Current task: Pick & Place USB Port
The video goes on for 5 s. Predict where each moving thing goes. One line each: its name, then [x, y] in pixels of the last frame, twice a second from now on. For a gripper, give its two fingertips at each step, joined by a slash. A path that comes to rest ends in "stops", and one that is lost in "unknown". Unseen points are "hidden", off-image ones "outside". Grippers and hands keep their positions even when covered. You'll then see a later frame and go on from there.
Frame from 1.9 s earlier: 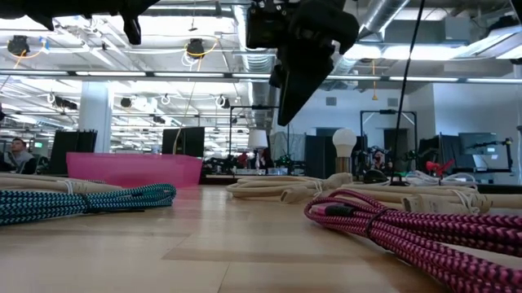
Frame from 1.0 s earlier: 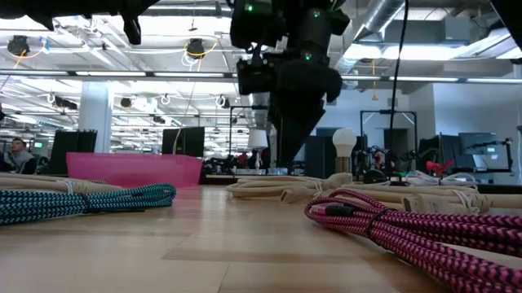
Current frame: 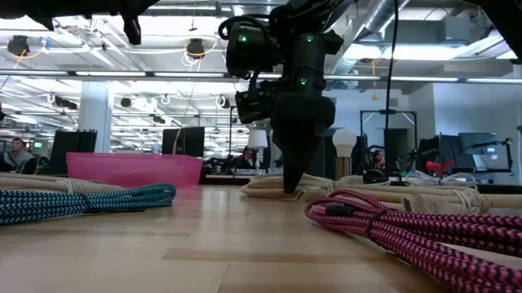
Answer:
beige coiled cable: [298, 188] [287, 135] [281, 72] [276, 57] [272, 42] [267, 30] [244, 31] [232, 20] stops
robot's left gripper: outside outside outside [173, 1]/outside [202, 25]/[201, 19] [206, 20]/[203, 5] [205, 9]/outside [207, 12]/outside [207, 10]/outside [206, 9]/outside [212, 13]/outside
robot's right gripper: [287, 194]/[287, 194] [266, 128]/[266, 128] [262, 59]/[262, 59] [265, 21]/[265, 21] [259, 18]/[259, 19] [254, 10]/[254, 10] [228, 14]/[228, 14] outside stops

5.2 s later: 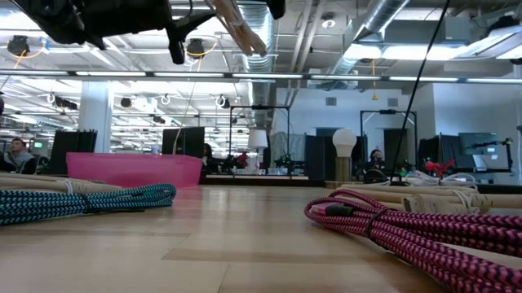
beige coiled cable: [232, 20] [235, 21] [232, 27] [207, 66] [178, 82] [145, 110] [122, 130] [121, 148] [127, 163] stops
robot's left gripper: [217, 11]/outside outside outside [198, 35]/[198, 34] [168, 49]/[168, 48] [150, 80]/[151, 79] [123, 104]/[124, 104] [134, 134]/[135, 134] [137, 137]/[140, 136] [170, 99]/[173, 96] [170, 16]/[170, 10]
robot's right gripper: outside outside outside [260, 1]/[262, 5] [295, 19]/[297, 22] [310, 16]/[312, 18] [319, 6]/[321, 9] [319, 7]/[322, 9] [319, 7]/[322, 9] [320, 7]/[323, 9] outside

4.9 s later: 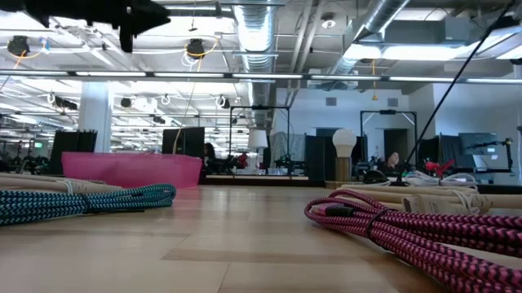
robot's left gripper: [170, 19]/[170, 14] outside outside outside stops
robot's right gripper: outside outside outside outside outside outside outside outside outside [330, 77]/[395, 123] [343, 114]/[395, 141]

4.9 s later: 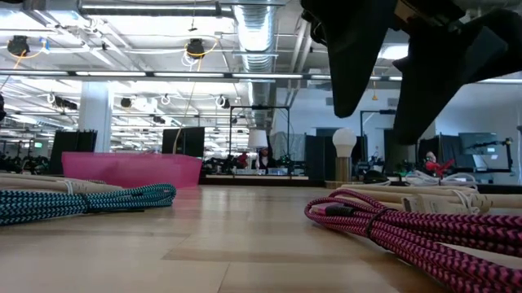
pink and black braided cable: [424, 235] [424, 235] [418, 239] [379, 253] [404, 203] [440, 22] [511, 23] hidden hidden hidden hidden
robot's right gripper: [345, 114]/[399, 142] [335, 117]/[382, 141] [318, 195]/[371, 216] [314, 237]/[337, 245] [357, 186]/[357, 186] [414, 32]/[414, 32] outside outside outside outside outside

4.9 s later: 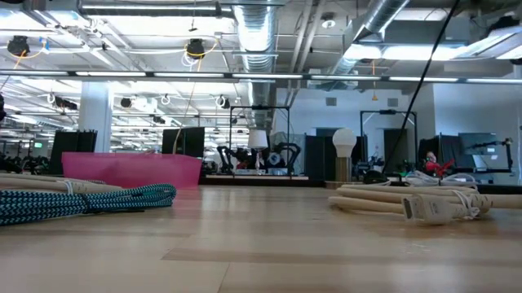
beige coiled cable: [426, 203] [426, 203] [426, 203] [426, 203] [426, 203] [426, 203] [436, 201] [347, 111] [274, 37] [245, 9] [245, 12]
robot's right gripper: outside outside/[413, 7] [367, 9]/[370, 19] [356, 36]/[363, 47] [366, 114]/[385, 124] [378, 197]/[394, 195] [401, 215]/[403, 214] [281, 107]/[283, 108] outside/[238, 0] outside outside

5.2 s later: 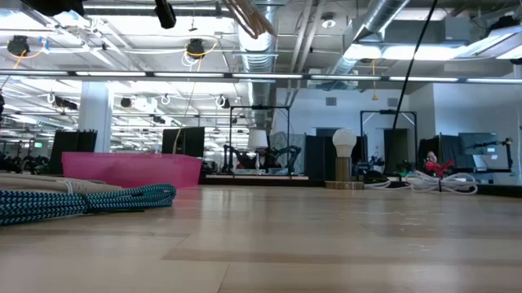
beige coiled cable: [245, 11] [241, 6] [238, 6] [224, 13] [210, 20] [190, 64] [178, 109] [166, 133] [158, 141] [156, 140] [156, 135]
robot's left gripper: outside outside outside outside outside [185, 25]/[185, 25] [178, 64]/[178, 64] [163, 99]/[163, 99] [153, 110]/[155, 106] [152, 110]/[157, 96] [157, 100]/[160, 87]

